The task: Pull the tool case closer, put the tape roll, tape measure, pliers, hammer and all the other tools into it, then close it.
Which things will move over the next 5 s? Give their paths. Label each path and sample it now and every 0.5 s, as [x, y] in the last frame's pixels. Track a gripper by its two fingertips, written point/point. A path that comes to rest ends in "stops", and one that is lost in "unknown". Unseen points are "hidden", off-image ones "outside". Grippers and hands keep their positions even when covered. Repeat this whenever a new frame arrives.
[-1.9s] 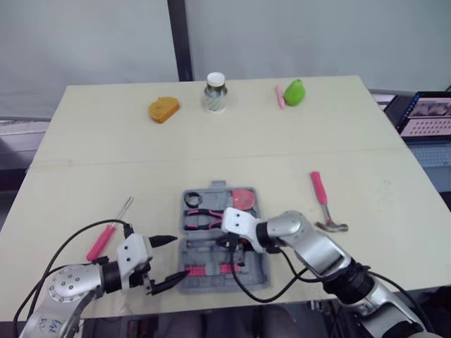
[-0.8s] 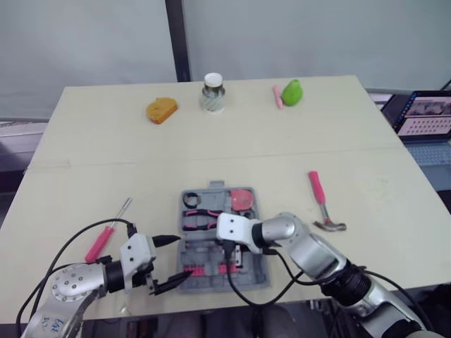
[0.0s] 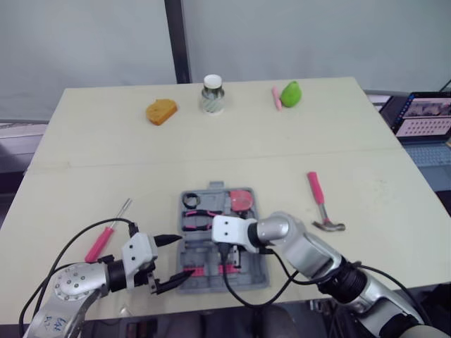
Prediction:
left gripper: [183, 237]/[195, 270] [145, 221]/[163, 247] [107, 206]/[132, 225] [0, 241]/[35, 238] [11, 235]/[47, 234] [82, 221]/[111, 232] [192, 196]/[206, 227] [232, 204]/[241, 242] [238, 202]/[247, 240] [243, 198]/[253, 237] [247, 193]/[257, 233]
right gripper: [214, 241]/[214, 244] [262, 221]/[263, 225] [311, 202]/[312, 206] [418, 211]/[392, 211] [416, 208]/[389, 208] [365, 204]/[343, 213] [345, 207]/[328, 211] [339, 213]/[322, 217] [331, 214]/[319, 219] [326, 217]/[321, 220] [327, 218]/[323, 222]

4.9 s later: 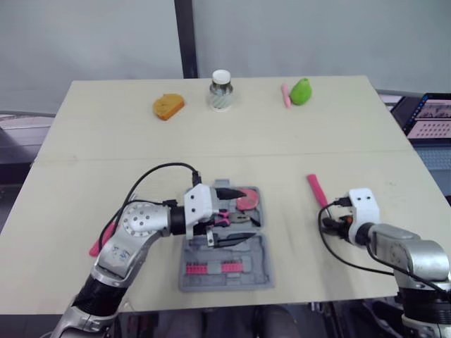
pink-handled hammer: [325, 204] [325, 204] [273, 205] [226, 232] [222, 248] [222, 250] [221, 251] stops
left gripper: [247, 194]/[256, 234] [248, 189]/[258, 228] [181, 215]/[194, 250] [146, 255]/[163, 292] [145, 263]/[163, 300] [147, 262]/[165, 298] [148, 261]/[166, 297] [149, 261]/[167, 296] [150, 259]/[168, 295] [155, 247]/[173, 281] [158, 240]/[175, 273]
right gripper: [326, 218]/[322, 222] [329, 219]/[326, 223] [292, 210]/[288, 216] [248, 228]/[247, 235] [240, 244]/[240, 251] [240, 246]/[240, 253] [238, 246]/[238, 254] [236, 247]/[236, 254] [236, 246]/[236, 256] [215, 240]/[217, 246] [210, 241]/[211, 245]

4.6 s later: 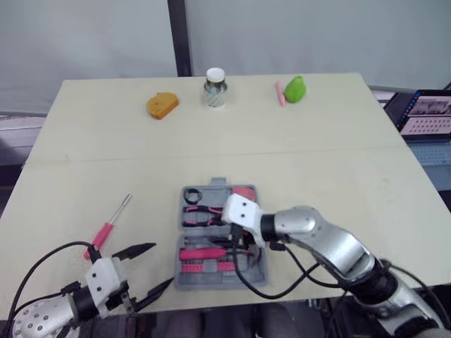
left gripper: [156, 244]/[174, 277] [158, 239]/[176, 272] [161, 235]/[178, 267] [162, 233]/[178, 265] [162, 232]/[179, 264] [163, 232]/[180, 264] [165, 232]/[181, 264] [166, 233]/[182, 265] [127, 232]/[149, 256] [61, 230]/[91, 241] [31, 227]/[66, 231]
right gripper: [210, 239]/[212, 243] [210, 241]/[211, 245] [209, 244]/[210, 248] [209, 245]/[210, 249] [209, 246]/[209, 249] [213, 249]/[214, 252] [214, 251]/[215, 255] [214, 253]/[215, 256] [258, 243]/[253, 247] [332, 224]/[316, 231] [361, 205]/[341, 216]

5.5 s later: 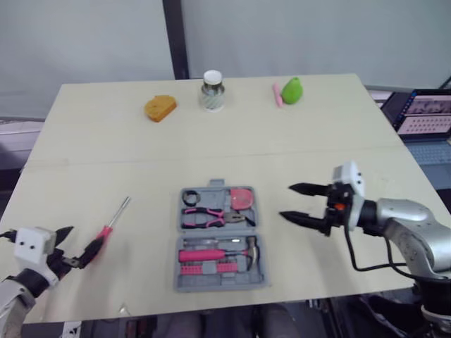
pink-handled screwdriver: [105, 233] [105, 233] [105, 233] [111, 227] [162, 241] [185, 274] [199, 273] [214, 275] [217, 277] [220, 277] [223, 277]
left gripper: [74, 226]/[104, 236] [97, 225]/[124, 234] [106, 222]/[128, 231] [109, 225]/[119, 228] [159, 234]/[163, 247] [182, 270]/[185, 281] [197, 269]/[200, 281] [212, 272]/[214, 283] [216, 273]/[218, 284] [219, 273]/[222, 284] [222, 273]/[224, 284]
right gripper: [288, 187]/[278, 213] [243, 189]/[239, 222] [241, 192]/[236, 227] [242, 188]/[237, 224] [279, 213]/[275, 248] [292, 223]/[290, 259] [299, 227]/[297, 265] [306, 232]/[304, 271] [307, 233]/[305, 273] stops

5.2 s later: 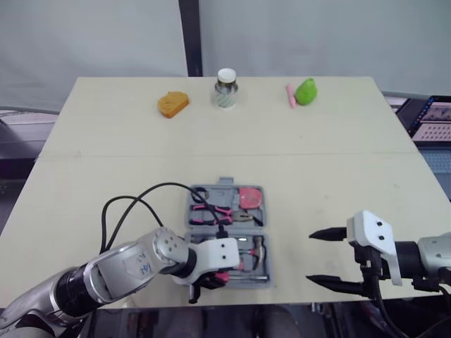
grey tool case: [222, 239] [222, 239] [222, 239] [222, 239] [222, 239] [222, 239] [222, 239] [222, 239] [225, 240] [225, 246] [225, 251]
pink-handled hammer: [220, 254] [220, 254] [220, 254] [220, 254] [220, 254] [220, 254] [220, 254] [220, 254] [223, 255] [225, 262] [224, 267]
pink-handled screwdriver: [225, 277] [224, 277] [222, 277] [222, 277] [222, 277] [222, 277] [222, 277] [222, 277] [224, 280] [224, 289] [223, 294]
clear voltage tester pen: [214, 242] [214, 242] [214, 242] [214, 242] [214, 242] [214, 242] [214, 242] [214, 242] [218, 243] [219, 249] [218, 254]
pink and black pliers: [214, 218] [214, 218] [214, 218] [214, 218] [214, 218] [214, 218] [214, 218] [214, 218] [216, 219] [218, 225] [217, 229]
pink tape measure: [243, 199] [243, 199] [243, 199] [243, 199] [243, 199] [243, 199] [243, 199] [243, 199] [246, 199] [247, 205] [247, 208]
black tape roll: [192, 198] [192, 198] [192, 198] [192, 198] [192, 198] [192, 198] [192, 198] [192, 198] [195, 199] [196, 204] [195, 207]
left gripper: [223, 273]/[225, 284] [223, 263]/[227, 284] [223, 253]/[228, 284] [220, 261]/[223, 271] [220, 268]/[221, 272] [221, 274]/[222, 277] [202, 252]/[203, 255] [177, 223]/[177, 226] [187, 233]/[187, 237] [189, 239]/[189, 242] [189, 243]/[189, 246]
right gripper: [309, 237]/[305, 277] [305, 229]/[301, 267] [302, 221]/[296, 258] [299, 214]/[293, 251] [300, 215]/[293, 251] [301, 216]/[293, 252] [299, 218]/[290, 245] [285, 225]/[279, 233] [267, 229]/[267, 232] [261, 236]/[261, 238] [261, 241]/[260, 243]

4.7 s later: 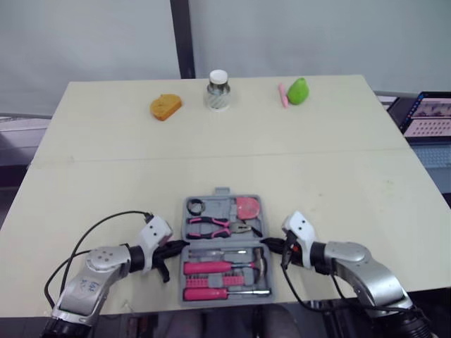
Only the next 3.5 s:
grey tool case: [225, 250] [225, 251] [225, 252] [223, 252] [223, 255] [223, 264] [223, 272] [226, 279]
black tape roll: [196, 206] [195, 208] [194, 209] [188, 210] [187, 213] hidden hidden hidden
left gripper: [189, 242]/[189, 245] [189, 244]/[189, 246] [189, 245]/[189, 248] [169, 251]/[170, 254] [192, 284]/[193, 288] [170, 274]/[171, 277] [150, 261]/[151, 264] [140, 244]/[140, 246]
right gripper: [261, 240]/[260, 242] [261, 241]/[260, 243] [261, 240]/[260, 242] [285, 213]/[273, 223] [248, 202]/[249, 205] [251, 216]/[255, 232] [261, 226]/[265, 253] [292, 221]/[290, 246]

